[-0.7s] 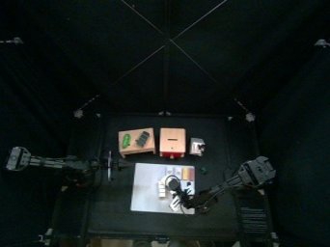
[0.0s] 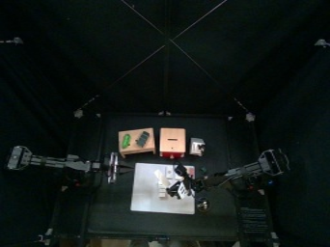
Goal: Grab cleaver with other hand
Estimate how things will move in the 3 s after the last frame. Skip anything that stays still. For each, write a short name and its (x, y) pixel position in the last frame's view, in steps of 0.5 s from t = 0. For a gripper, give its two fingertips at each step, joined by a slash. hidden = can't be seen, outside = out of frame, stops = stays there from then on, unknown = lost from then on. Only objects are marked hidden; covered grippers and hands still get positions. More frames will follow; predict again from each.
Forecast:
white toy cleaver: (163, 181) (159, 182) (159, 186) (159, 188) (158, 187) (158, 185) (157, 183)
left gripper: (133, 168)/(133, 170) (142, 165)/(141, 180) (148, 170)/(145, 184) (152, 174)/(147, 186) (153, 176)/(149, 184) (152, 177)/(150, 183) (152, 179)/(151, 182)

